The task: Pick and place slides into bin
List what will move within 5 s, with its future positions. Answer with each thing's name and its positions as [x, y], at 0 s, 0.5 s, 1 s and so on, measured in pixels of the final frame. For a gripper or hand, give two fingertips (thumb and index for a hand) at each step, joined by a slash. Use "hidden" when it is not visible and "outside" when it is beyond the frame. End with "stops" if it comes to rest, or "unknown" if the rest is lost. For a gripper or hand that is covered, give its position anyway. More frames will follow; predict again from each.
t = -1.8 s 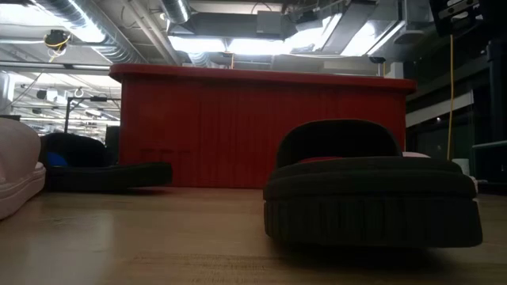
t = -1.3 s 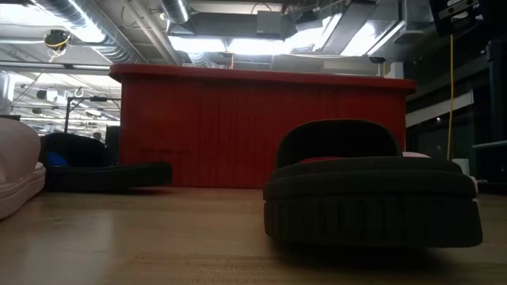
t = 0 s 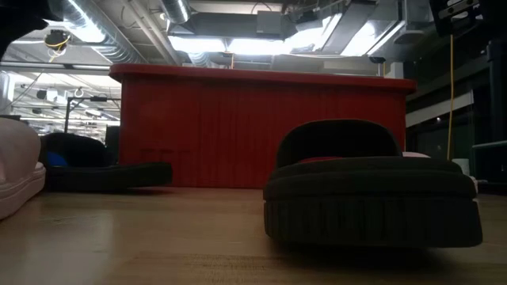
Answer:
pink slide sandal: [11, 168] [12, 168] [12, 168] [11, 168] [4, 157] [36, 107] [154, 67] [279, 9] [285, 4] [263, 19] [240, 52]
robot's left gripper: outside outside outside outside outside outside outside outside outside outside [244, 35]/[244, 36]
robot's right gripper: outside outside outside outside outside outside [481, 5]/[480, 6] [481, 5]/[480, 6] outside outside [382, 7]/[381, 8]

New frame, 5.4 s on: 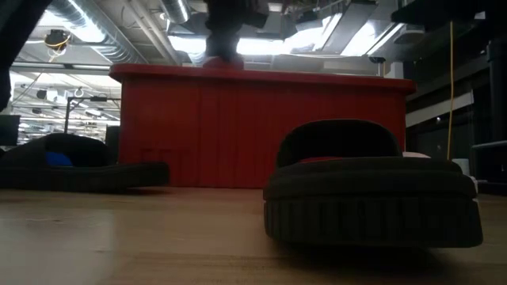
pink slide sandal: [223, 81] [202, 111] [198, 129] [196, 142] [194, 154] [194, 158] [194, 161] [194, 164] hidden hidden hidden
left black robot hand: [230, 61]/[218, 63] [206, 91]/[192, 94] [202, 111]/[186, 114] [200, 124]/[182, 127] [196, 137]/[179, 140] [198, 140]/[178, 143] [199, 143]/[177, 146] [200, 146]/[176, 148] [202, 146]/[174, 148] [204, 136]/[174, 138] [211, 110]/[176, 107]
right black robot hand: [391, 17]/[440, 28] [394, 13]/[442, 28] [394, 17]/[444, 31] [394, 17]/[444, 31] [394, 17]/[444, 31] [396, 17]/[445, 32] [398, 18]/[446, 33] [399, 18]/[448, 33] [400, 19]/[448, 34] [400, 20]/[448, 35] [405, 30]/[456, 41]
robot's left gripper: [226, 60]/[225, 61] [208, 78]/[208, 79] [198, 100]/[198, 101] [196, 111]/[195, 112] [187, 128]/[187, 129] [189, 136]/[189, 137] [188, 137]/[188, 138] [188, 137]/[188, 139] [184, 138]/[182, 140] [183, 138]/[181, 141] [200, 109]/[198, 112]
robot's right gripper: [387, 19]/[386, 19] [389, 14]/[389, 14] [390, 18]/[390, 18] [390, 19]/[390, 19] [390, 19]/[390, 19] [391, 18]/[390, 18] [395, 13]/[395, 14] [397, 18]/[396, 19] stops

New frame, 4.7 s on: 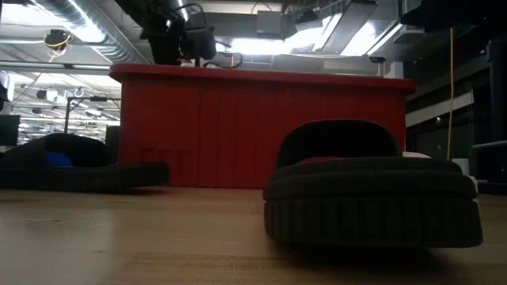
left black robot hand: [204, 129]/[174, 131] [216, 98]/[177, 90] [228, 67]/[180, 49] [239, 36]/[182, 8] [252, 60]/[156, 47] [260, 72]/[178, 64] [266, 77]/[190, 66] [268, 74]/[189, 63] [268, 74]/[188, 62] [269, 74]/[186, 61] [268, 70]/[182, 58]
right black robot hand: [400, 20]/[448, 35] [409, 36]/[461, 46] [417, 53]/[474, 56] [426, 70]/[487, 67] [454, 90]/[504, 99] [449, 113]/[499, 127] [432, 121]/[488, 141] [418, 134]/[477, 150] [405, 144]/[466, 158] [404, 151]/[460, 159] [404, 155]/[452, 162]
robot's left gripper: [185, 129]/[183, 133] [208, 86]/[206, 90] [235, 43]/[232, 45] [240, 32]/[240, 32] [248, 61]/[248, 61] [260, 70]/[260, 70] [266, 71]/[266, 71] [267, 70]/[267, 70] [267, 70]/[267, 70] [267, 68]/[267, 68] [267, 65]/[267, 65]
robot's right gripper: [397, 20]/[396, 21] [397, 21]/[396, 21] [391, 25]/[390, 25] [422, 72]/[422, 72] [454, 109]/[454, 109] [444, 121]/[444, 121] [430, 128]/[430, 129] [421, 134]/[424, 142] [405, 144]/[410, 154] [400, 150]/[406, 159] [395, 157]/[401, 167]

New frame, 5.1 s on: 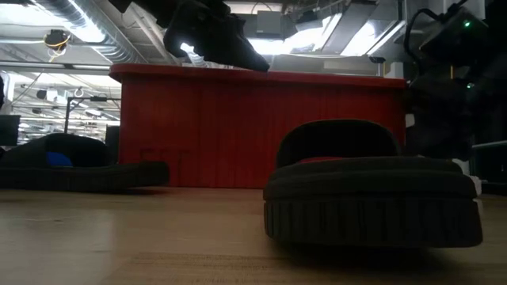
pink slide sandal: [417, 182] [418, 178] [424, 152] [415, 100] [392, 58] [366, 35] [349, 29] [341, 27] [337, 25] [333, 23] [327, 23]
left black robot hand: [268, 70]/[181, 57] [268, 70]/[181, 57] [268, 70]/[182, 58] [270, 58]/[177, 51] [281, 13]/[191, 28] [285, 1]/[192, 29] [282, 12]/[190, 40] [282, 23]/[193, 47] [285, 32]/[198, 51] [287, 36]/[200, 51] [289, 31]/[203, 45]
right black robot hand: [404, 156]/[450, 162] [403, 154]/[442, 161] [402, 137]/[438, 136] [404, 75]/[439, 78] [384, 27]/[420, 34] [364, 4]/[399, 10] [349, 0]/[382, 8] [343, 0]/[376, 10] [342, 0]/[377, 12] stops
robot's left gripper: [267, 65]/[267, 65] [267, 65]/[267, 65] [267, 65]/[267, 65] [267, 60]/[267, 60] outside outside outside/[282, 0] [287, 13]/[283, 26] [290, 33]/[286, 45] [287, 21]/[284, 32] [290, 12]/[288, 22]
robot's right gripper: [396, 160]/[403, 169] [398, 166]/[398, 166] [398, 139]/[398, 140] [400, 76]/[401, 77] [383, 37]/[383, 39] [355, 1]/[355, 3] outside/[338, 1] [331, 1]/[331, 2] outside/[330, 0] outside/[331, 1] [328, 2]/[328, 4]

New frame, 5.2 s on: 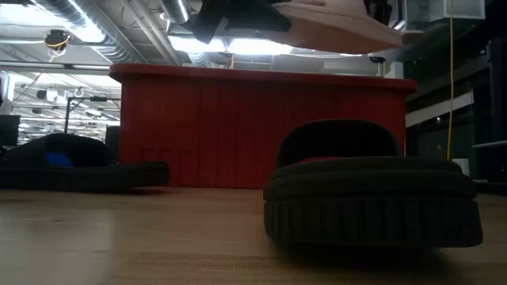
pink slide sandal: [325, 24] [314, 22] [318, 23] [317, 24] [312, 26] [293, 22] [275, 21] [264, 36] [252, 50] [243, 62] hidden
left black robot hand: [290, 28]/[206, 43] [287, 28]/[208, 44] [280, 32]/[205, 51] [274, 37]/[201, 58] [269, 41]/[196, 64] [259, 29]/[195, 50] [251, 21]/[197, 39] [245, 30]/[205, 43] [240, 40]/[213, 46] [237, 53]/[221, 55] [243, 80]/[228, 82]
right black robot hand: [339, 0]/[372, 16] [331, 0]/[355, 13] [333, 0]/[358, 12] [332, 0]/[359, 15] [329, 0]/[360, 21] [331, 0]/[369, 15] [332, 2]/[375, 10] [330, 10]/[374, 12] [327, 18]/[373, 14] [326, 25]/[372, 16] [326, 27]/[372, 19]
robot's left gripper: [290, 12]/[289, 22] [286, 14]/[285, 25] [275, 19]/[274, 31] [281, 22]/[279, 32] [268, 38]/[268, 40] [260, 22]/[259, 25] [249, 19]/[249, 21] [241, 39]/[241, 41] [236, 50]/[236, 51] [232, 47]/[233, 49] [230, 68]/[231, 69]
robot's right gripper: [326, 1]/[326, 2] outside outside outside outside/[317, 1] outside outside [329, 11]/[329, 12] [321, 22]/[321, 22] [322, 27]/[322, 27] [323, 30]/[323, 30]

